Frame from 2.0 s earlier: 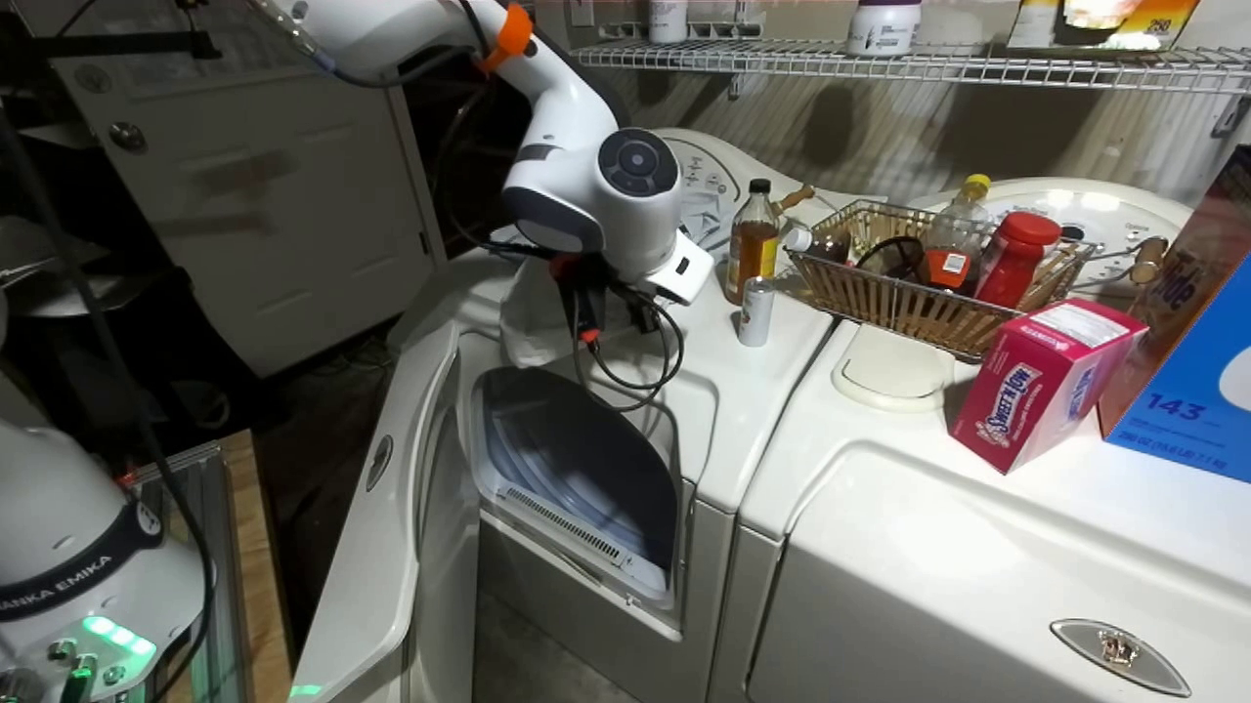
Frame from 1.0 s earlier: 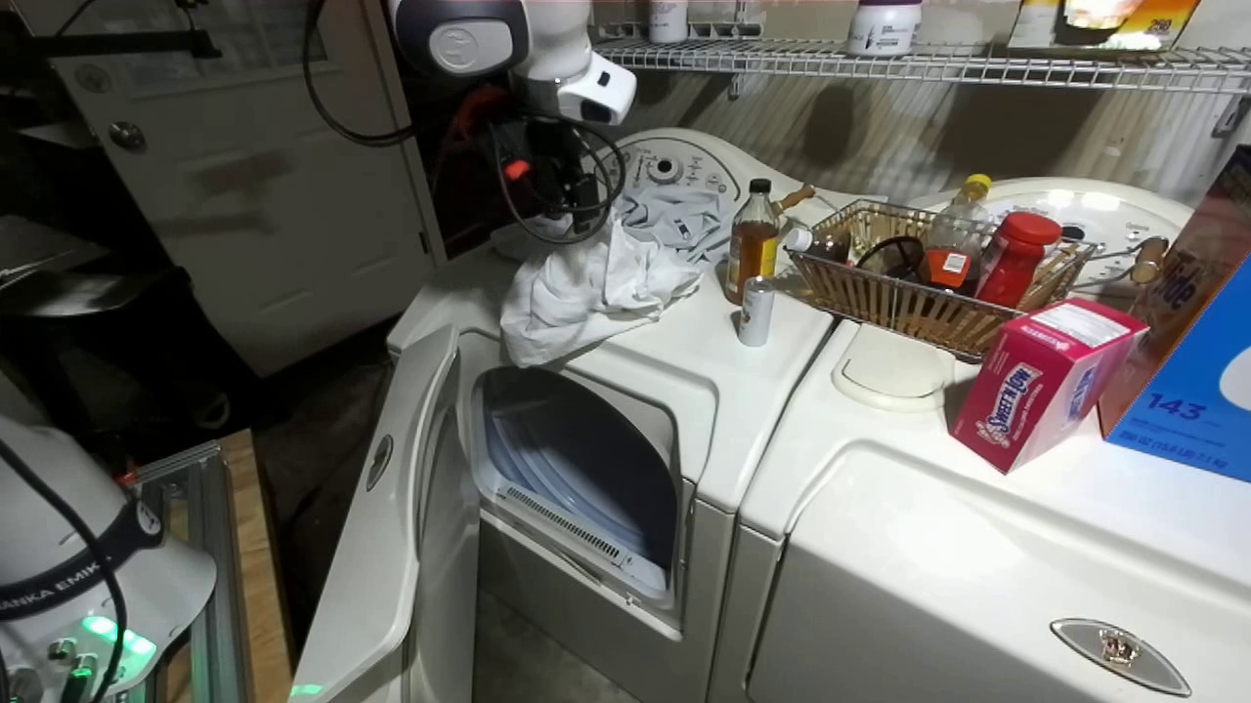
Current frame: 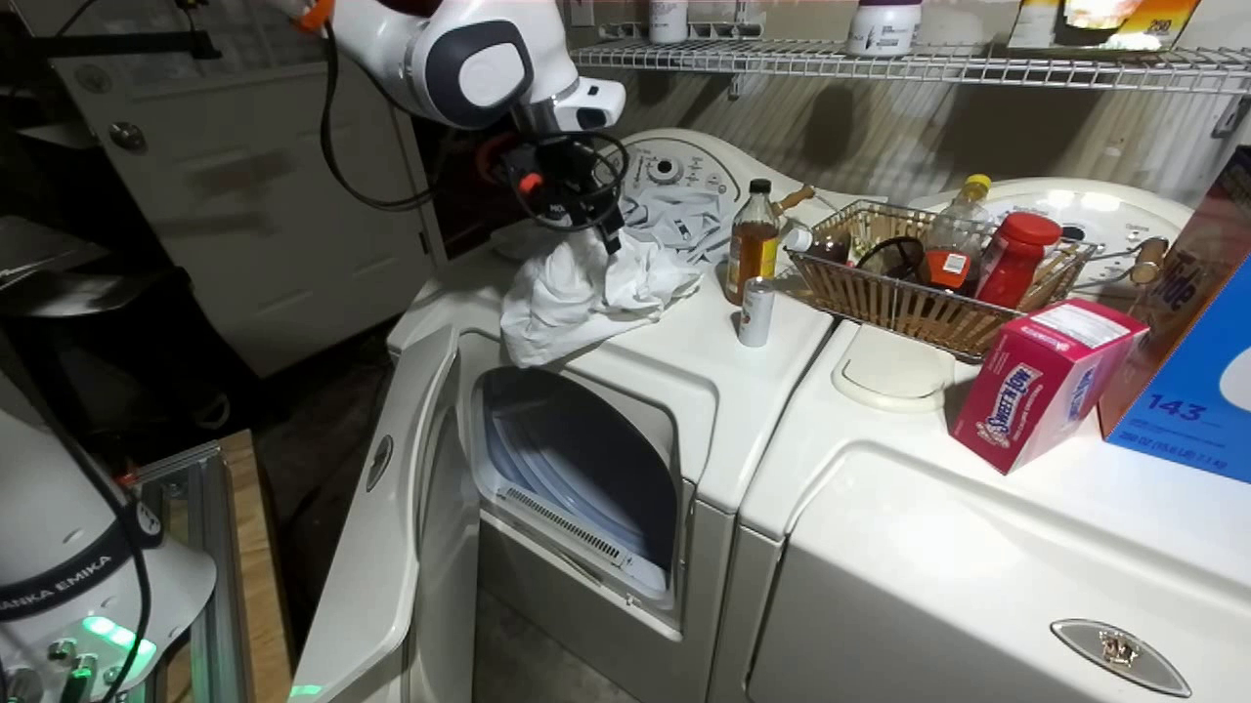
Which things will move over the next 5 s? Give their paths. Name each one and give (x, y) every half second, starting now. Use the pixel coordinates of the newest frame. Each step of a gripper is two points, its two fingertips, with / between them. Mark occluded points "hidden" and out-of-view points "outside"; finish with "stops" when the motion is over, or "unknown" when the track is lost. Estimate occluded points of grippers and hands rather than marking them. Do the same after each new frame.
gripper: (614, 248)/(584, 227) (632, 273)/(606, 251) (654, 255)/(627, 234) (683, 231)/(654, 212) (665, 196)/(638, 182) (638, 223)/(616, 209) (647, 228)/(625, 213) (663, 249)/(639, 233) (661, 282)/(636, 260) (665, 291)/(642, 271) (661, 284)/(651, 275)

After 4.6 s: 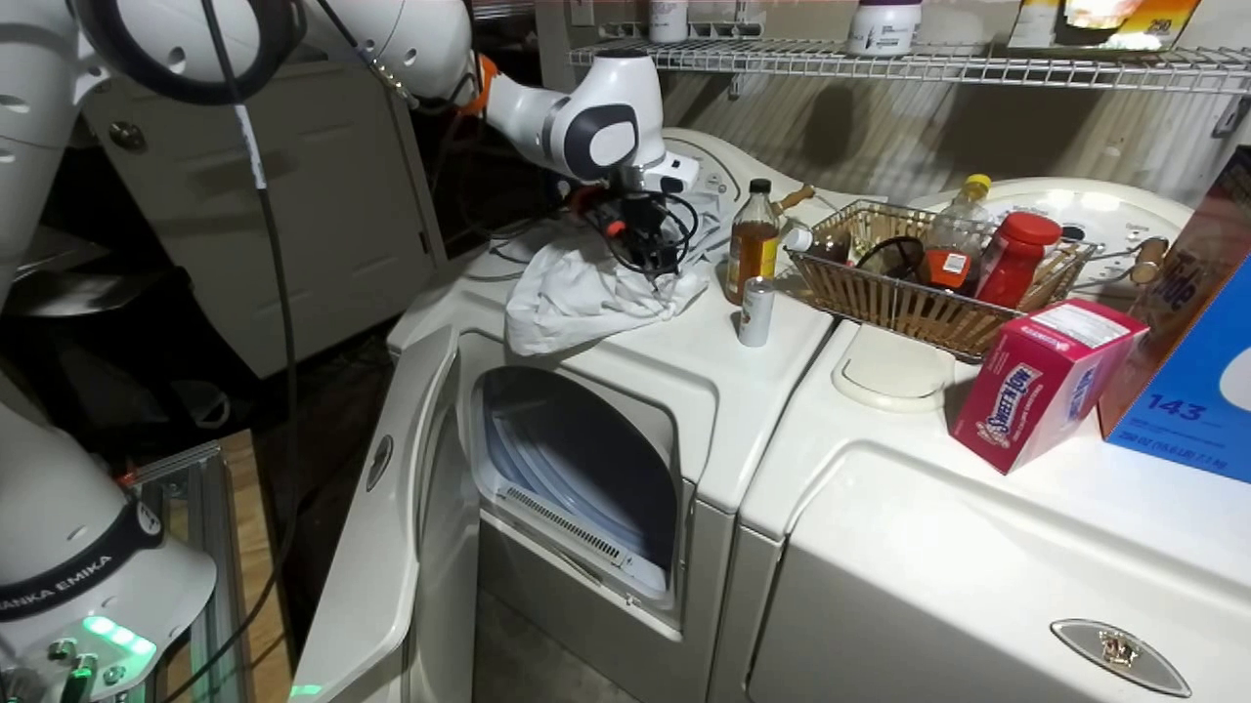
white cloth: (598, 289) (598, 287) (605, 277) (605, 269) (600, 260) (595, 252) (590, 279) stops
gripper: (664, 291)/(644, 273) (660, 282)/(653, 275) (663, 258)/(661, 256) (661, 163)/(659, 162) (653, 134)/(651, 132) (641, 166)/(639, 165) (650, 235)/(649, 234) (659, 267)/(657, 265) (661, 238)/(648, 226) (597, 224)/(578, 206) (572, 286)/(551, 264)

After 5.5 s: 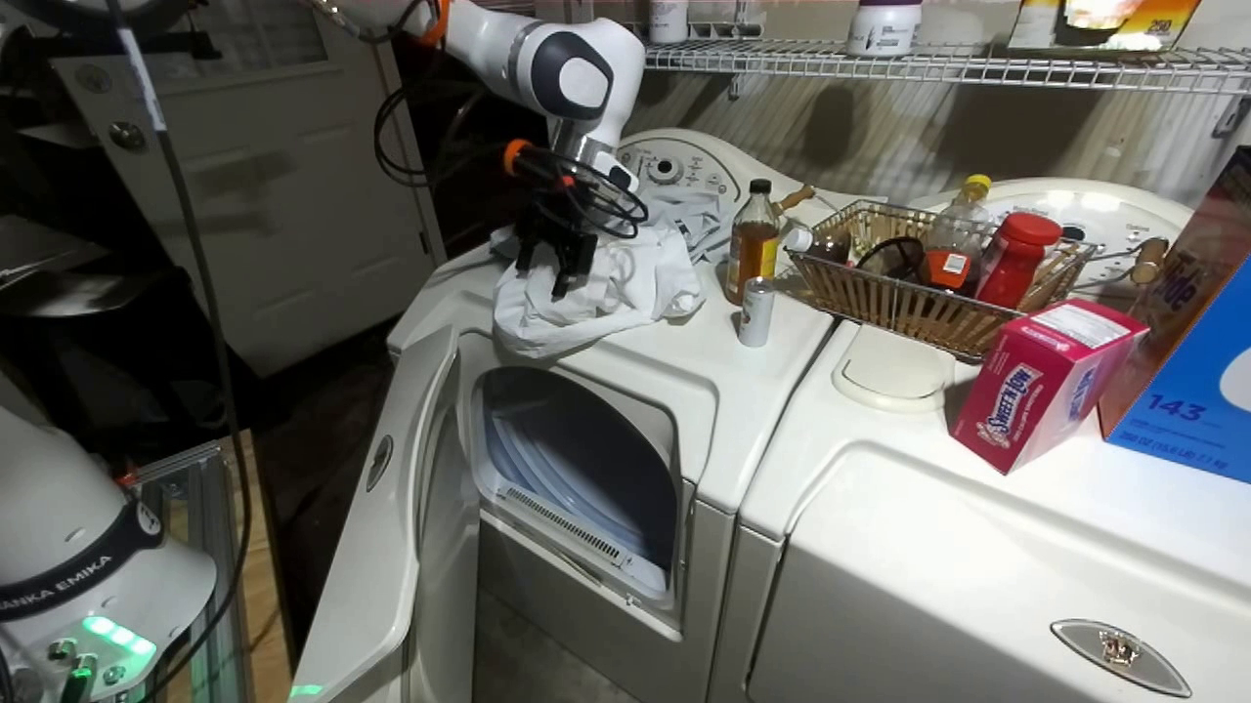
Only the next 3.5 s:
white cloth: (590, 285) (590, 286) (590, 287) (594, 284) (604, 273) (615, 263) (624, 249) (631, 234)
gripper: (559, 296)/(526, 272) (593, 334)/(545, 323) (616, 324)/(564, 327) (615, 320)/(564, 316) (617, 313)/(574, 298) (619, 311)/(589, 286) (630, 303)/(613, 272) (638, 261)/(625, 228)

